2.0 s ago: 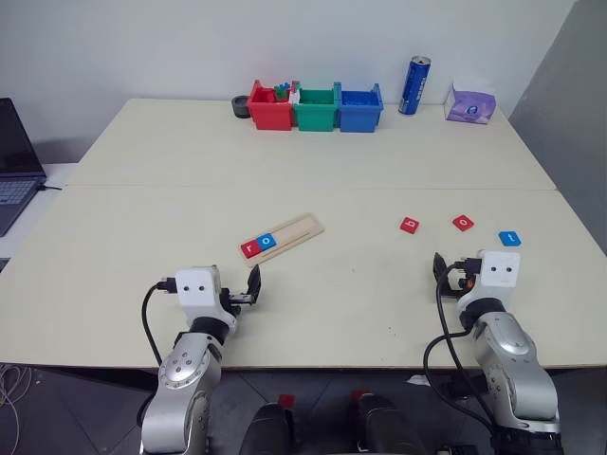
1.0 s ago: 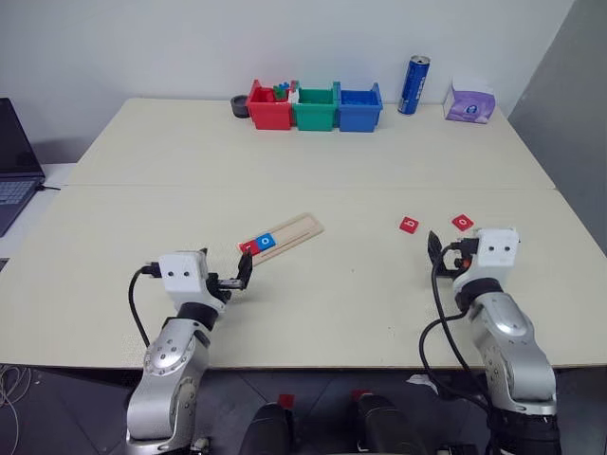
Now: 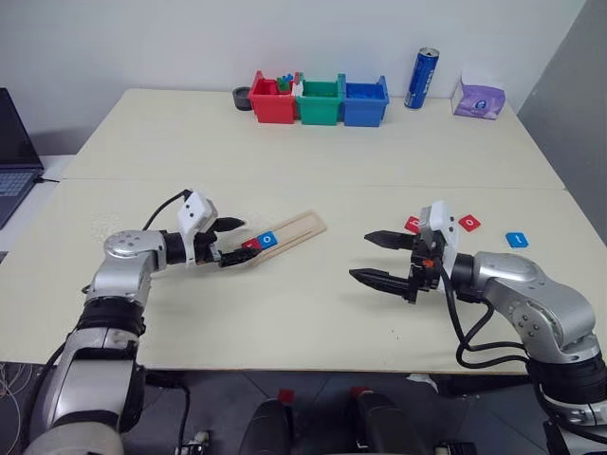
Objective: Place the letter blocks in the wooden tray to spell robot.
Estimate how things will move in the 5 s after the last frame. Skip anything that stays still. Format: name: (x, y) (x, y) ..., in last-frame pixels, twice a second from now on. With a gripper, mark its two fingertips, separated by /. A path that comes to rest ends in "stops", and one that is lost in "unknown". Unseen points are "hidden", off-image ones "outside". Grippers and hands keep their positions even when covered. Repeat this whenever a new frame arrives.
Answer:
wooden tray: (282, 240) (282, 240) (281, 238) (282, 239) (314, 289) stops
red letter r block: (250, 248) (249, 247) (249, 247) (249, 246) (276, 283) stops
blue letter o block: (266, 242) (264, 241) (264, 241) (267, 241) (297, 284) stops
left gripper: (246, 223)/(262, 250) (261, 228)/(275, 256) (258, 231)/(271, 261) (257, 233)/(270, 259) (293, 270)/(290, 305) (294, 272)/(290, 307) (293, 268)/(288, 308) (296, 230)/(299, 273) (320, 227)/(331, 270) (322, 232)/(334, 274) (323, 234)/(334, 275)
right gripper: (349, 271)/(363, 237) (346, 271)/(364, 237) (345, 271)/(365, 236) (343, 261)/(363, 227) (358, 286)/(374, 246) (359, 307)/(369, 259) (357, 299)/(367, 252) (371, 253)/(394, 223) (387, 232)/(413, 213) (389, 228)/(413, 211) (395, 230)/(418, 217)

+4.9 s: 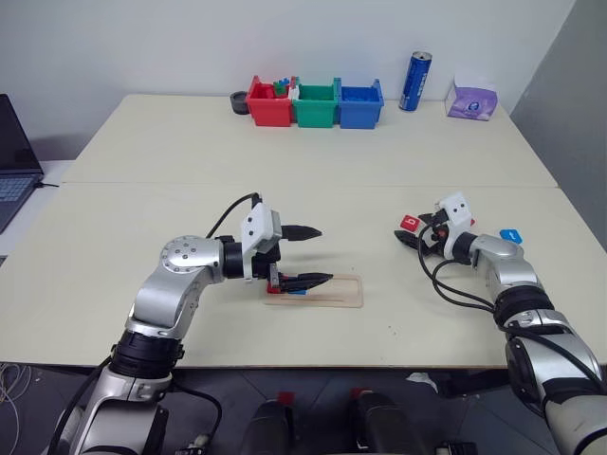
red letter b block: (410, 225) (408, 220) (410, 247) (413, 274) (414, 286) (414, 287) (414, 287) (402, 283) (353, 263) (321, 280) (322, 283)
left gripper: (322, 234)/(334, 276) (324, 231)/(336, 274) (327, 240)/(337, 285) (329, 249)/(338, 296) (329, 250)/(338, 296) (332, 255)/(338, 302) (334, 260)/(339, 308) (327, 261)/(331, 309) (294, 262)/(295, 308) (265, 265)/(267, 312) (267, 262)/(270, 307)
right gripper: (394, 231)/(418, 216) (403, 226)/(415, 218) (403, 252)/(416, 243) (402, 279)/(416, 268) (403, 248)/(425, 222) (405, 290)/(412, 252) (410, 303)/(410, 264) (401, 294)/(401, 273) (351, 273)/(354, 252) (317, 290)/(321, 269) (320, 294)/(322, 274)

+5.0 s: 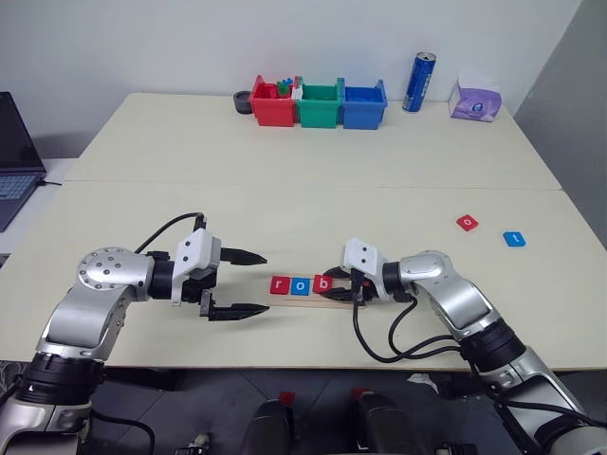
red letter o block: (465, 222) (465, 222) (465, 222) (465, 222) (465, 222) (466, 221) (469, 223) (428, 261) (413, 283) (415, 286) (417, 290)
left gripper: (267, 262)/(270, 307) (269, 261)/(272, 307) (273, 257)/(276, 302) (331, 229)/(344, 271) (356, 220)/(371, 262) (362, 220)/(376, 263) (364, 221)/(377, 264) (347, 244)/(354, 289) (346, 249)/(351, 297) stops
right gripper: (320, 294)/(322, 274) (318, 296)/(321, 276) (319, 290)/(325, 257) (397, 235)/(426, 217) (435, 216)/(468, 205) (450, 219)/(474, 210) (460, 226)/(477, 219) (418, 263)/(437, 256) (398, 284)/(425, 275) (403, 290)/(420, 271) (409, 296)/(415, 266)

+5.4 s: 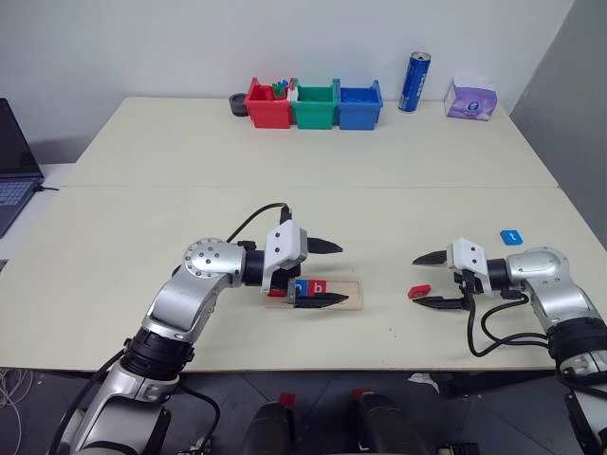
red letter o block: (419, 292) (418, 290) (417, 288) (418, 285) (418, 282) (418, 282) (390, 279) (341, 281) (340, 286) stops
left gripper: (343, 249)/(349, 298) (344, 248)/(349, 295) (345, 246)/(349, 294) (346, 246)/(351, 293) (348, 246)/(353, 293) (350, 252)/(353, 301) (321, 256)/(324, 304) (271, 258)/(276, 304) (277, 255)/(283, 302) (281, 254)/(288, 301) (284, 255)/(291, 303)
right gripper: (413, 300)/(412, 263) (410, 294)/(411, 258) (409, 287)/(414, 252) (408, 291)/(414, 256) (407, 294)/(415, 261) (409, 294)/(417, 269) (384, 289)/(391, 271) (336, 291)/(341, 271) (336, 296)/(340, 276) (335, 300)/(338, 274) (336, 290)/(342, 257)

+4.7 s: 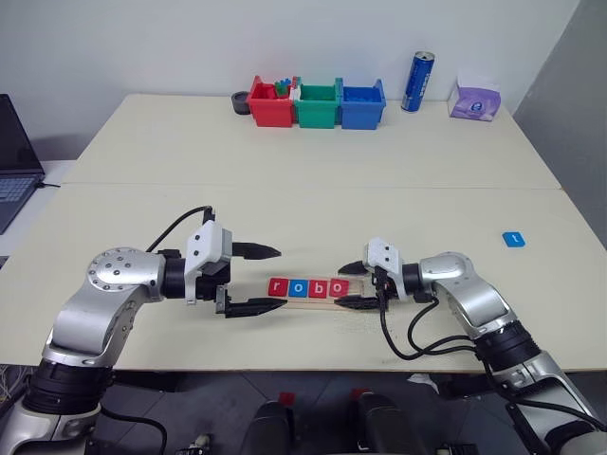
left gripper: (282, 254)/(288, 301) (285, 256)/(292, 303) (286, 253)/(293, 300) (285, 251)/(293, 298) (286, 252)/(294, 298) (287, 253)/(295, 299) (288, 254)/(296, 300) (317, 242)/(329, 286) (352, 226)/(370, 268) (387, 210)/(411, 250) (401, 208)/(424, 250)
right gripper: (334, 301)/(338, 271) (338, 282)/(345, 248) (336, 268)/(338, 264) (332, 276)/(333, 272) (332, 277)/(334, 273) (334, 278)/(335, 274) (336, 279)/(337, 274) (379, 264)/(392, 261) (430, 246)/(458, 243) (482, 227)/(525, 226) (493, 233)/(528, 231)

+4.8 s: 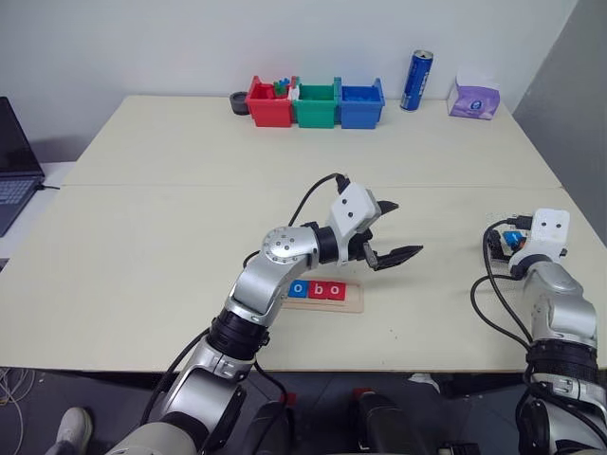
blue letter t block: (512, 238) (509, 236) (485, 242) (432, 275) (404, 293) (402, 294) (402, 294) (403, 292) (377, 279) (348, 276) (355, 290)
left gripper: (399, 206)/(424, 246) (403, 212)/(425, 255) (372, 237)/(388, 281) (344, 256)/(355, 304) (333, 259)/(343, 310) (328, 251)/(337, 301) (329, 248)/(338, 298) (334, 254)/(342, 305) (311, 252)/(317, 302) (286, 253)/(292, 301) (294, 259)/(298, 307)
right gripper: (491, 231)/(531, 230) (495, 236)/(522, 231) (474, 245)/(495, 239) (423, 278)/(443, 270) (395, 265)/(423, 252) (398, 269)/(414, 240) (400, 303)/(400, 265) (397, 304)/(395, 279) (372, 289)/(372, 268) (341, 286)/(346, 264) (349, 300)/(352, 279)

